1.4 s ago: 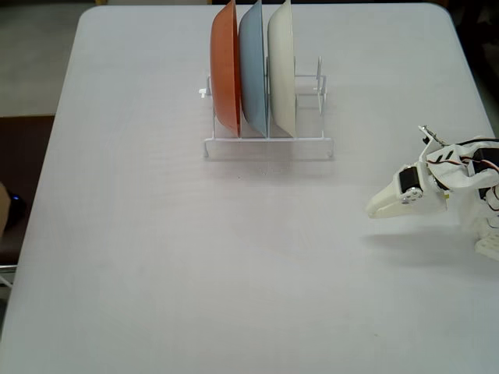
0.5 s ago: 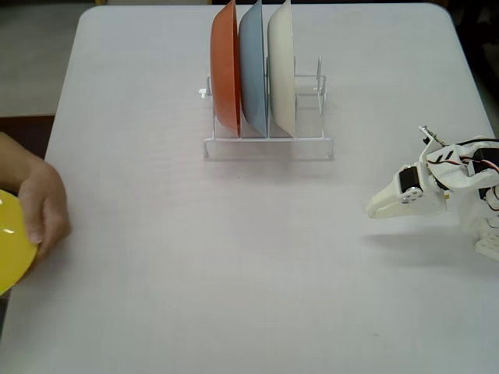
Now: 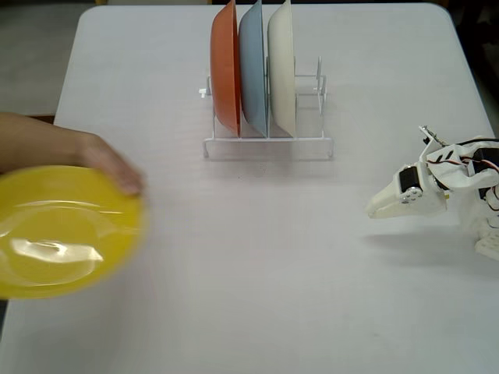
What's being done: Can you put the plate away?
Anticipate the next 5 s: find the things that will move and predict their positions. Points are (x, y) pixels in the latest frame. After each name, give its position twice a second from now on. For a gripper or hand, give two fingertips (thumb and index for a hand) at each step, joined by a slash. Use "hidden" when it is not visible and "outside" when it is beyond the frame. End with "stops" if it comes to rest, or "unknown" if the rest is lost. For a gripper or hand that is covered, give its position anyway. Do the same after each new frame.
yellow plate: (55, 231) hidden hidden hidden (4, 226) (140, 223) (277, 220) (305, 214) stops
human hand: (135, 191)/(129, 210) outside outside outside (36, 209)/(33, 243) (139, 187)/(139, 217) (242, 166)/(246, 190) (264, 151)/(269, 176) (265, 146)/(270, 173) stops
gripper: (368, 209)/(368, 209) (368, 209)/(368, 209) (368, 209)/(368, 209) (368, 209)/(368, 209) (368, 209)/(368, 209) (368, 209)/(368, 209) (372, 199)/(372, 199) (353, 163)/(353, 163) (309, 178)/(308, 177) (274, 184)/(265, 177) (252, 196)/(239, 187)

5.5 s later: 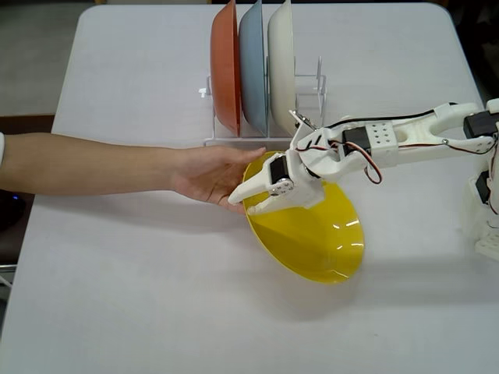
yellow plate: (303, 217) (299, 232) (272, 210) (307, 153) (350, 86) (372, 69) (370, 65) (357, 70) (343, 65) (330, 57) (320, 62)
human hand: (264, 150)/(267, 175) (266, 153)/(265, 179) (265, 153)/(267, 171) (164, 256)/(182, 272) outside outside outside outside outside outside outside
gripper: (246, 211)/(234, 202) (242, 209)/(238, 206) (271, 166)/(270, 165) (339, 103)/(339, 103) (409, 42)/(410, 42) (427, 45)/(427, 45) (395, 57)/(395, 57) (379, 67)/(379, 67) (363, 40)/(363, 40) (347, 31)/(346, 31) (332, 24)/(332, 24)

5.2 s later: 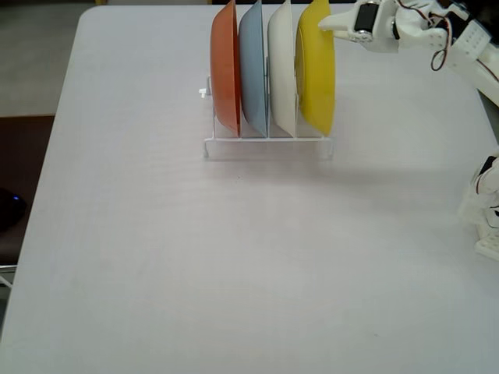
gripper: (324, 25)/(323, 25) (314, 38)/(302, 27) (326, 71)/(305, 55) (353, 80)/(334, 59) (366, 169)/(361, 160) (363, 195)/(363, 195) (366, 206)/(365, 205) (365, 208)/(365, 207) stops

